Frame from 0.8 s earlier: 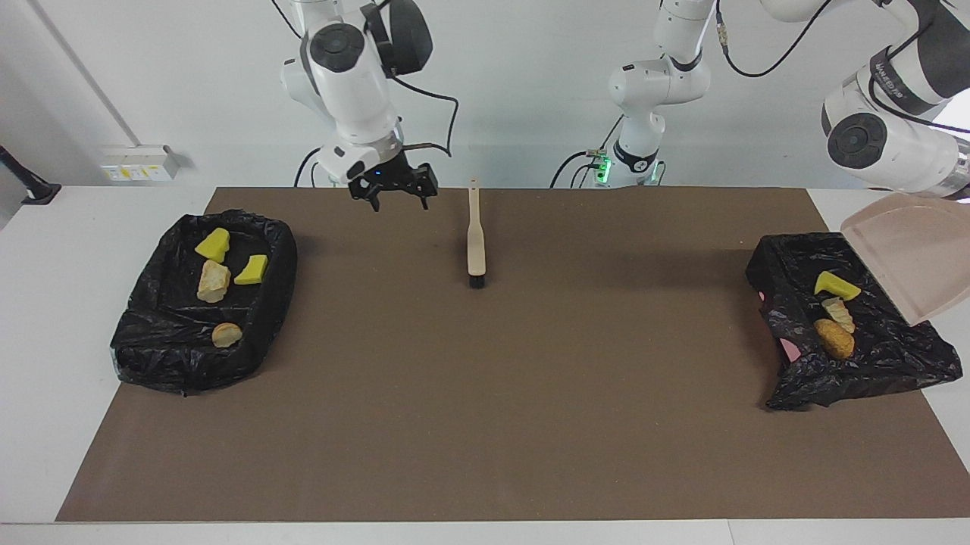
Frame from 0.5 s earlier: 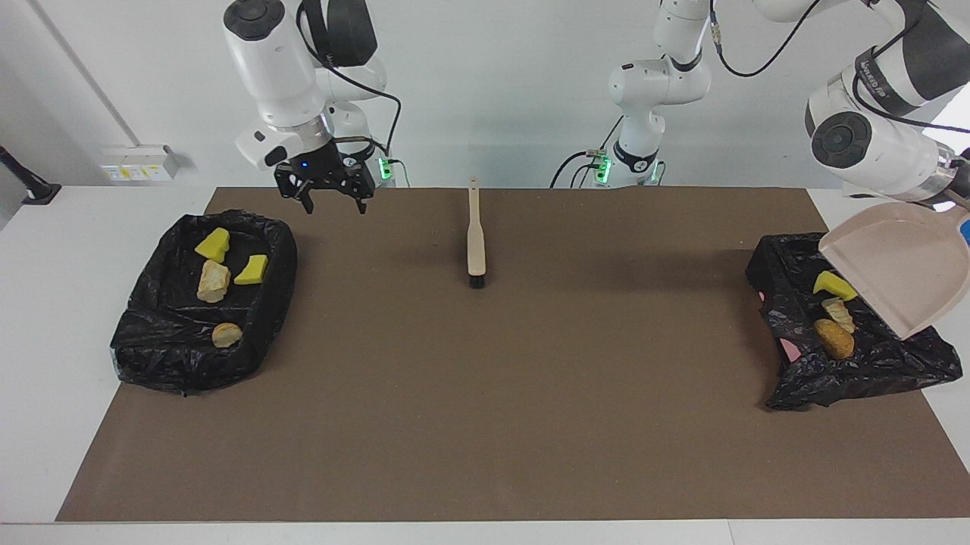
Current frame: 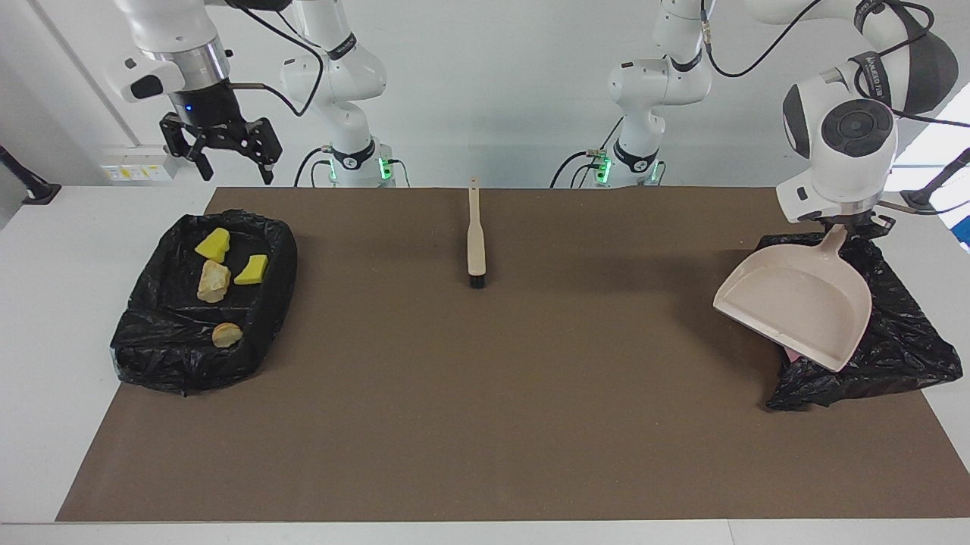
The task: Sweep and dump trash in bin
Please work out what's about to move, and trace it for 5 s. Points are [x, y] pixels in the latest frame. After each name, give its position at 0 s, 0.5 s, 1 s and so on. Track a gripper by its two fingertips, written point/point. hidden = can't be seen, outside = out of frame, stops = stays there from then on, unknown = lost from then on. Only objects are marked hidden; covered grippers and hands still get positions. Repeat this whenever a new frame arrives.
beige dustpan: [797, 300] [729, 313] [613, 305] [524, 315] [499, 348] [492, 370] [483, 378] [472, 378] stops
robot's left gripper: [832, 230]/[851, 236] [728, 244]/[746, 246] [611, 230]/[627, 232] [508, 258]/[523, 259] [488, 281]/[502, 281] [470, 316]/[484, 314] [471, 315]/[485, 316] [476, 312]/[516, 315] [580, 298]/[627, 301] [708, 262]/[758, 267] [729, 220]/[781, 225]
robot's right gripper: [212, 177]/[267, 180] [209, 155]/[266, 158] [210, 154]/[266, 157] [203, 155]/[259, 157] [204, 156]/[260, 158] [204, 157]/[260, 159] [205, 157]/[261, 159] [205, 157]/[261, 159] [206, 151]/[263, 153] stops

